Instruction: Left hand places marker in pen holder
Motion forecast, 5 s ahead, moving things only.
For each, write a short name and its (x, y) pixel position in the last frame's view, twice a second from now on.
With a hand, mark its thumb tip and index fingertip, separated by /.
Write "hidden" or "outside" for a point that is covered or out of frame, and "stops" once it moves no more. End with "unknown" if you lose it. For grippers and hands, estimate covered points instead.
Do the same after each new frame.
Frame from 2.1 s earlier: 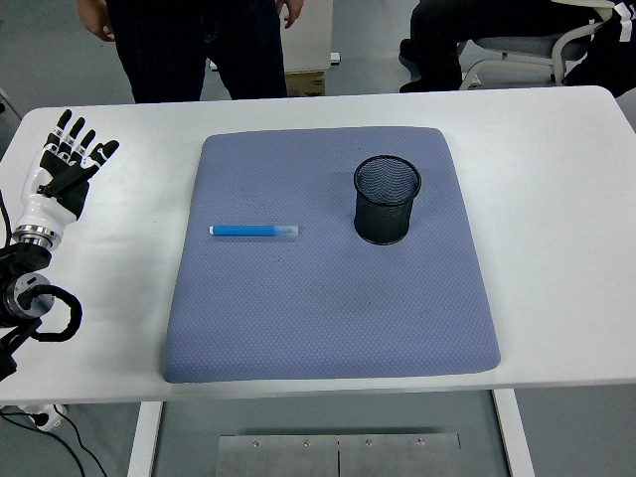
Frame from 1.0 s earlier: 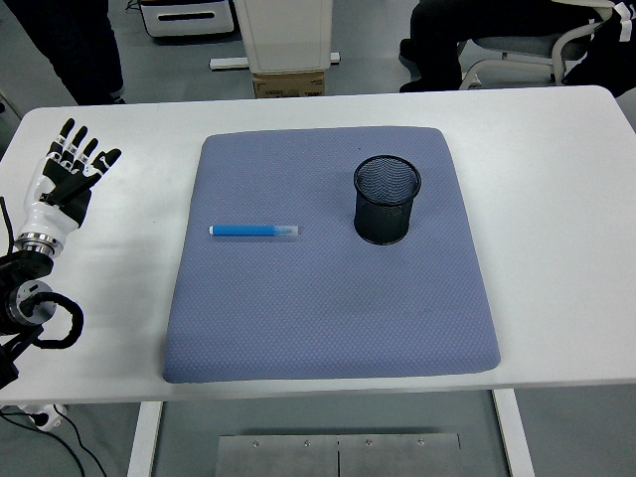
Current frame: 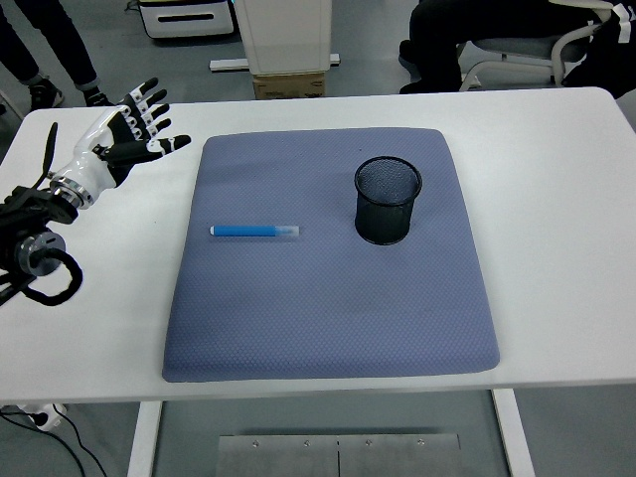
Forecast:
black and white robot hand: (190, 139)/(170, 121) (231, 181)/(222, 133) (223, 259)/(273, 191) (231, 250)/(278, 186) (239, 257)/(291, 196) (238, 261)/(290, 208) (241, 258)/(284, 223) (247, 251)/(275, 235) (251, 251)/(272, 240) (253, 248)/(270, 244) (253, 245)/(270, 243)

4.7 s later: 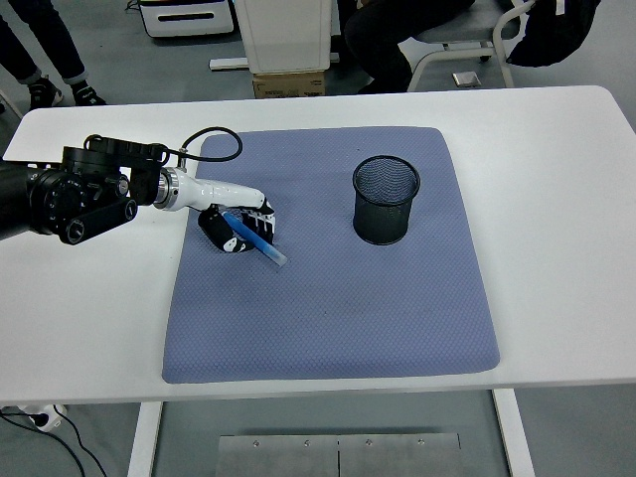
blue marker: (251, 236) (251, 236) (253, 236) (255, 234) (262, 216) (275, 185) (312, 153) (365, 137) (407, 141) (415, 150) (410, 159)
black and white robot hand: (253, 245)/(268, 244) (253, 245)/(271, 242) (253, 244)/(271, 242) (254, 240)/(269, 241) (262, 223)/(276, 222) (275, 192)/(288, 190) (312, 161)/(326, 157) (365, 144)/(378, 138) (409, 148)/(421, 138) (418, 158)/(427, 145) (421, 160)/(420, 136)

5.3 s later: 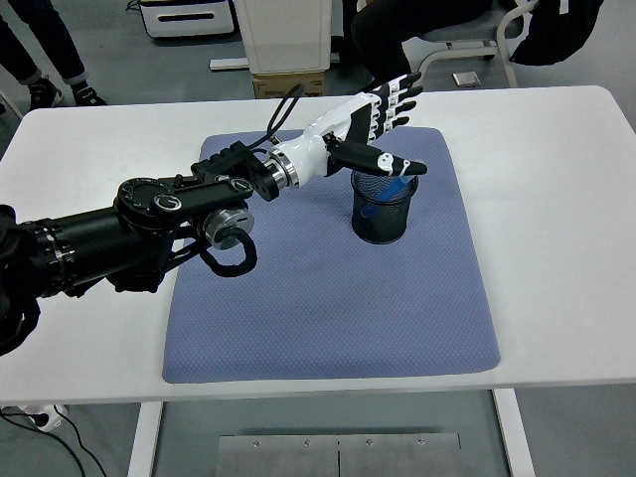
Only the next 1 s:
black and white robot hand: (426, 169)/(408, 119) (346, 100)/(321, 72) (237, 120)/(214, 104)

